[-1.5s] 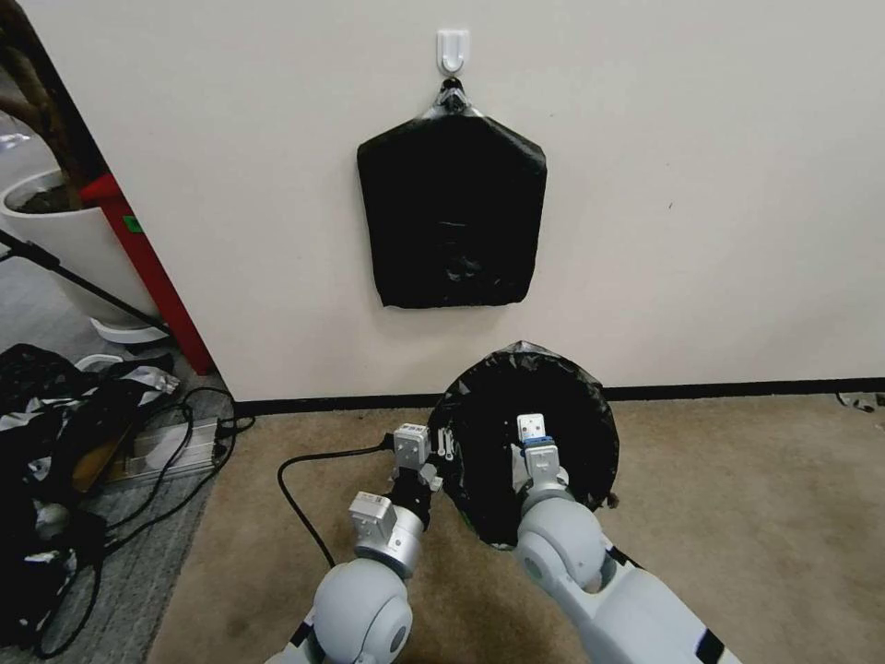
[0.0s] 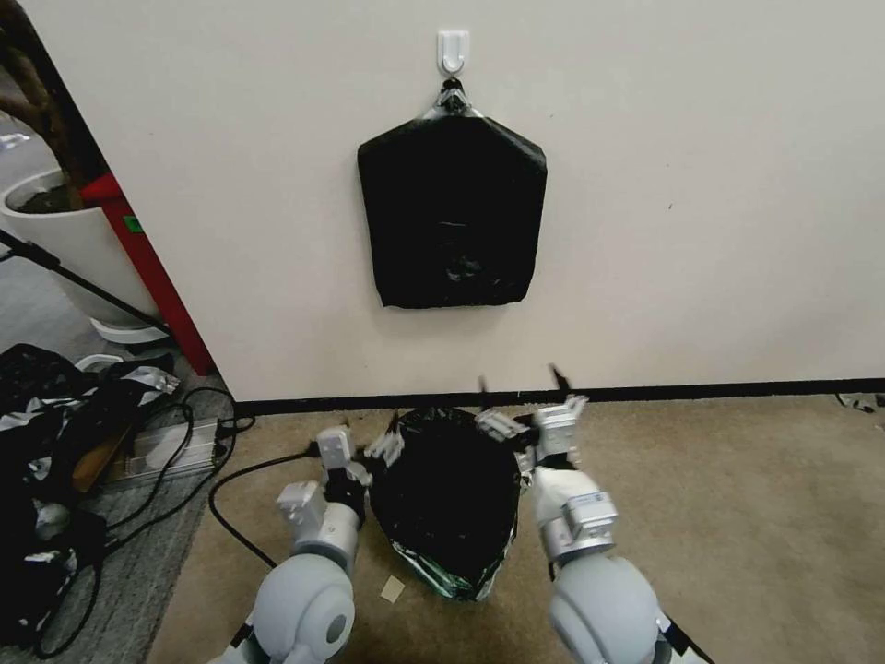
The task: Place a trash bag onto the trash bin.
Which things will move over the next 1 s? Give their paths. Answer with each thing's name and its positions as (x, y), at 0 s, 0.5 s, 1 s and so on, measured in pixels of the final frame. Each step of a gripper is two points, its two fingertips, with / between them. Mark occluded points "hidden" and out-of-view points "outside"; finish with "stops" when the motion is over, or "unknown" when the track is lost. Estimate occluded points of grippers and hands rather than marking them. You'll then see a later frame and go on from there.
robot's left gripper: (346, 412)/(396, 405) (291, 356)/(356, 357) (291, 357)/(356, 357)
robot's right gripper: (562, 364)/(492, 374) (705, 344)/(616, 346) (700, 344)/(612, 346)

